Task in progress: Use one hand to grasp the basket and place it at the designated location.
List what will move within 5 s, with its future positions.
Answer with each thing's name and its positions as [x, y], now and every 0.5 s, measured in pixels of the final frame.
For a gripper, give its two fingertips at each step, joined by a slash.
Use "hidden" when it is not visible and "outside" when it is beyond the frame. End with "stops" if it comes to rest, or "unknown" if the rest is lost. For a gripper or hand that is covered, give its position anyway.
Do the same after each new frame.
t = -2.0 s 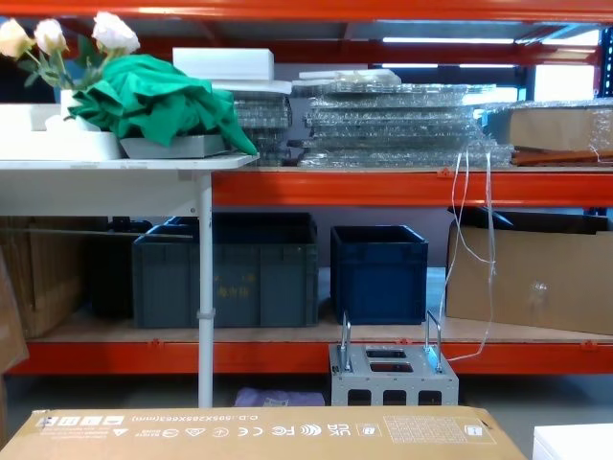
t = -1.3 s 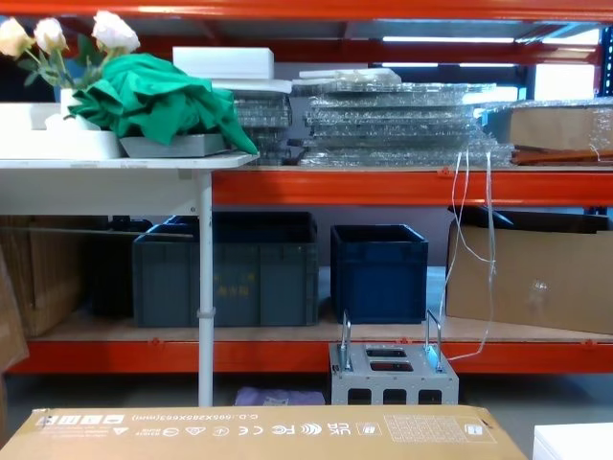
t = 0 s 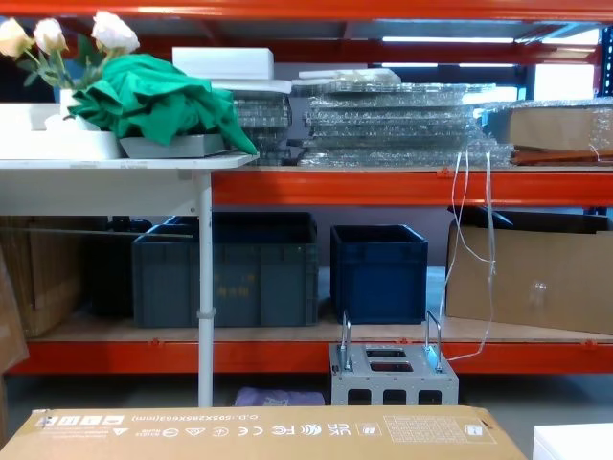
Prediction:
clear plastic basket with red-brown bar handle: hidden hidden [596, 252] [569, 258] [541, 270] [525, 291] [511, 308] [488, 319] [469, 325] [443, 334] [412, 351]
black two-finger gripper: outside outside outside outside outside outside [603, 202]/[597, 191] [577, 214]/[567, 202] [549, 232]/[536, 218] [514, 251]/[500, 235] [473, 291]/[458, 272]

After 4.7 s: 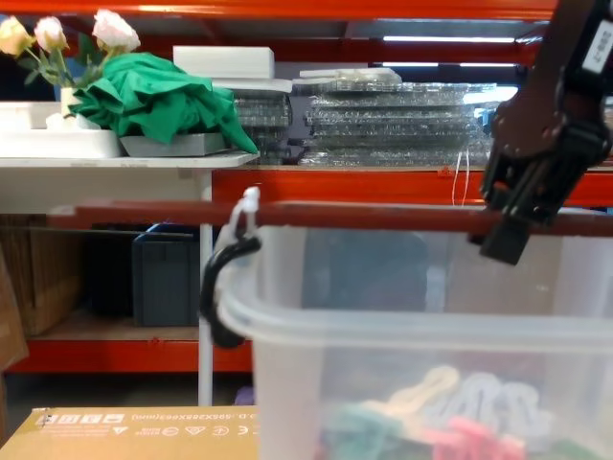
clear plastic basket with red-brown bar handle: [431, 338] [409, 358] [400, 377] [397, 389] [397, 401] [407, 415] [410, 425] [415, 427] [418, 431] stops
black two-finger gripper: [499, 259]/[484, 241] [466, 311]/[453, 292] [449, 362]/[440, 340] [438, 393]/[429, 369] [434, 418]/[427, 391] [441, 455]/[437, 426] [451, 458]/[445, 449] [465, 458]/[451, 450] [480, 458]/[447, 422] [465, 446]/[445, 371] [459, 394]/[447, 330]

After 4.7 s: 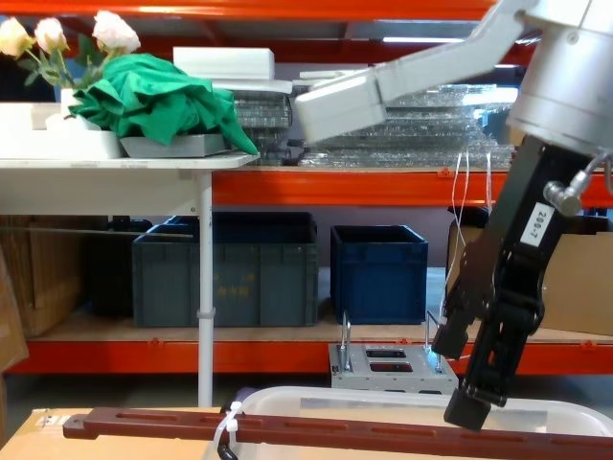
black two-finger gripper: [462, 425]/[445, 355] [458, 374]/[447, 314] [464, 367]/[451, 310] [468, 381]/[452, 319] [473, 438]/[450, 364] [478, 458]/[446, 395] [482, 458]/[443, 414] [488, 458]/[448, 426] [484, 458]/[449, 432] [466, 458]/[455, 448] [457, 458]/[452, 438]

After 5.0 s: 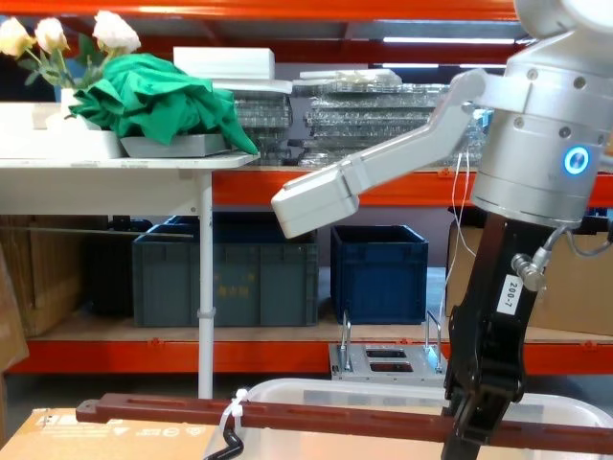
clear plastic basket with red-brown bar handle: [420, 426] [421, 417] [425, 386] [443, 360] [481, 338] [504, 317] [526, 288] [552, 262] [582, 253] hidden hidden
black two-finger gripper: [457, 458]/[452, 438] [456, 438]/[453, 415] [461, 363]/[460, 344] [480, 305]/[481, 288] [536, 248]/[538, 237] [574, 218]/[577, 208] outside outside outside outside outside

